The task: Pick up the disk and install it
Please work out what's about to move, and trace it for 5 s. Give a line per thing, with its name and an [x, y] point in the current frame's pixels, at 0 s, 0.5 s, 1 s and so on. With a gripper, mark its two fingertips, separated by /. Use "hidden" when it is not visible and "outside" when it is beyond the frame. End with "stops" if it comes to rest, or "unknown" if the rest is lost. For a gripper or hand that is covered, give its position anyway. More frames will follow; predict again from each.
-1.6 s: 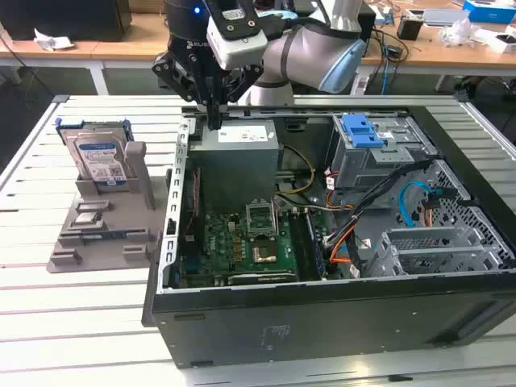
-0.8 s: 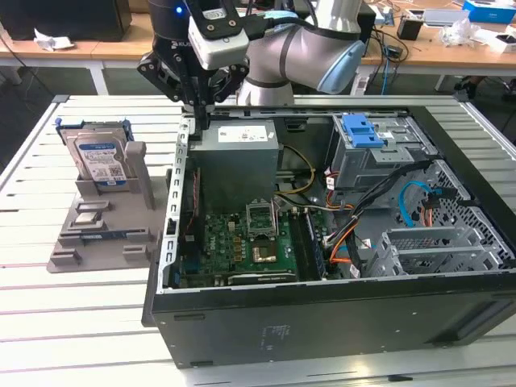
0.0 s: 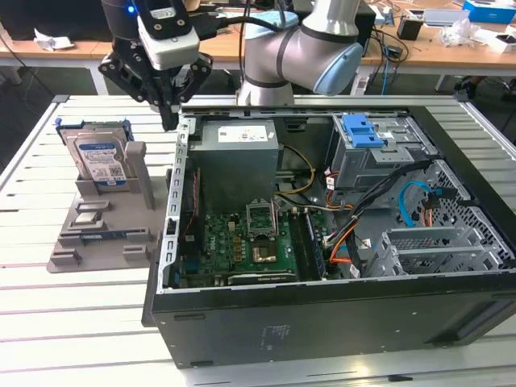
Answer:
gripper: [179, 127]/[179, 127] [160, 128]/[160, 128] [147, 128]/[146, 128] [133, 128]/[133, 128] [121, 128]/[121, 128] [109, 127]/[109, 127] [100, 127]/[99, 127] [90, 128]/[90, 128] [81, 127]/[80, 127] [71, 127]/[70, 127] [65, 127]/[65, 127]

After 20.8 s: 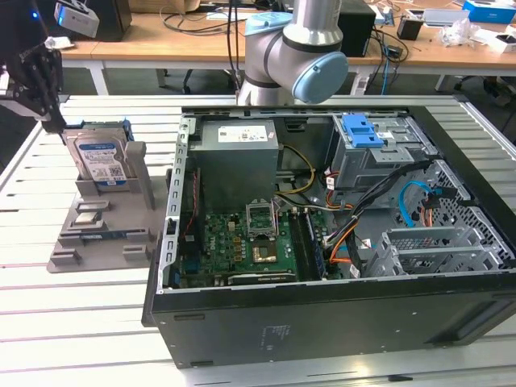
gripper: [60, 129]/[57, 133] [62, 124]/[54, 137] [64, 120]/[52, 138] [67, 117]/[56, 134] [69, 115]/[59, 133] [73, 113]/[63, 129] [75, 113]/[66, 129] [76, 115]/[68, 131] [78, 117]/[69, 133] [79, 120]/[71, 136] [80, 122]/[73, 139]

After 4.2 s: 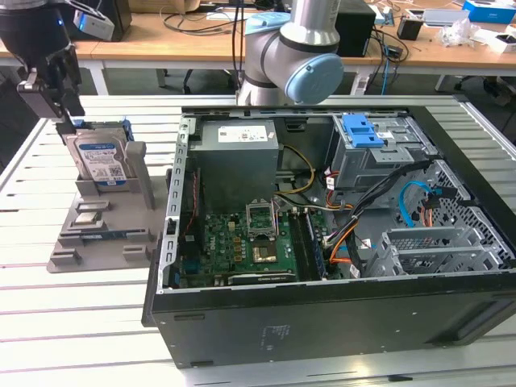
gripper: [78, 118]/[70, 134] [80, 121]/[72, 137] [81, 123]/[73, 139] [83, 124]/[75, 140] [86, 126]/[78, 142] [88, 130]/[81, 146] [89, 133]/[82, 149] [92, 137]/[85, 153] stops

